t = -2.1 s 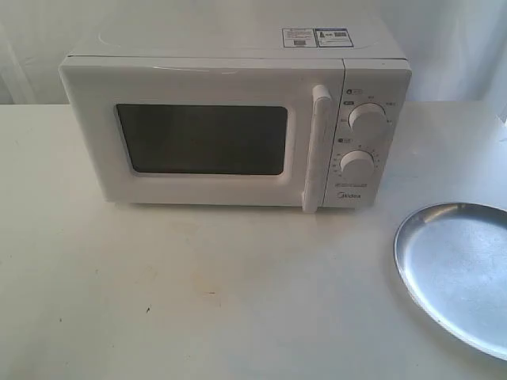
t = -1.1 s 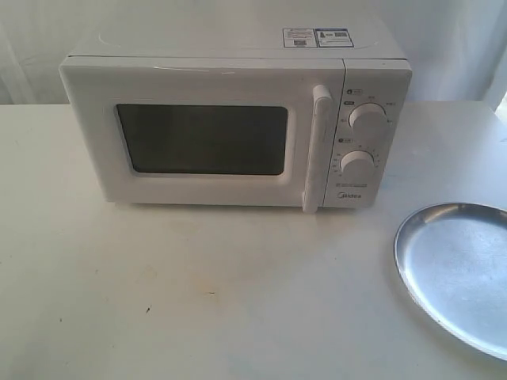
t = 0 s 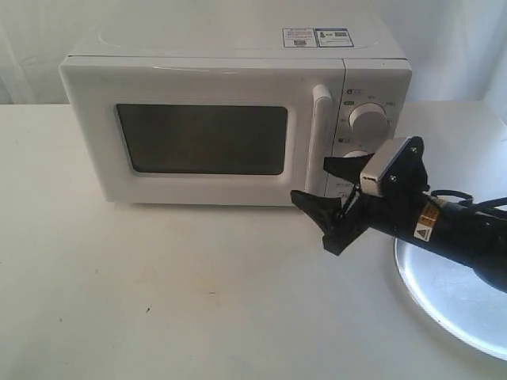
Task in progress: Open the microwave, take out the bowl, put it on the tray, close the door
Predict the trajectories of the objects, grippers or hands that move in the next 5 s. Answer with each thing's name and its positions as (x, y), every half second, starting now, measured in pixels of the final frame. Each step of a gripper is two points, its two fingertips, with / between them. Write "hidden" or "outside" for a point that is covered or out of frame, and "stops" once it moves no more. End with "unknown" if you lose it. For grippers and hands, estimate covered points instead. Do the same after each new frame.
white microwave door: (204, 132) (204, 132) (201, 148) (196, 170) (193, 179) (171, 198) (94, 227) (50, 228) stops
cream patterned bowl: hidden hidden hidden hidden (220, 134) (220, 134) (220, 134) (232, 123) (309, 158) (405, 216) (427, 227)
black robot gripper: (292, 196)/(325, 163) (299, 172)/(324, 159) (284, 205)/(299, 192) (265, 272)/(272, 243) (297, 270)/(300, 240) (314, 213)/(316, 207) (241, 205)/(254, 181) (244, 147)/(261, 124) (311, 163)/(323, 151) (340, 204)/(353, 186) (180, 153)/(194, 119)

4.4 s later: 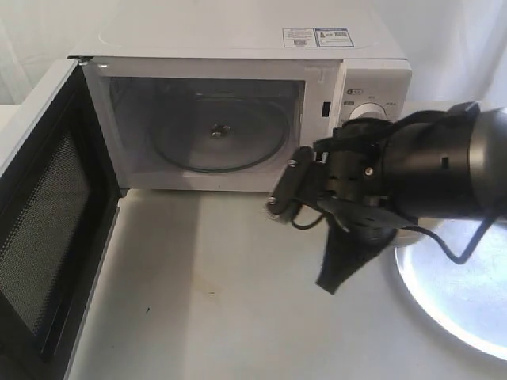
white microwave door: (49, 228) (49, 228) (49, 228) (83, 211) (204, 132) stops
cream patterned bowl: (400, 214) (422, 225) (445, 236) (449, 238) stops
black robot gripper: (372, 214)/(384, 199) (212, 163)/(226, 133) (53, 113)/(67, 66) outside (210, 84)/(234, 75) (242, 67)/(265, 57) outside outside outside outside outside

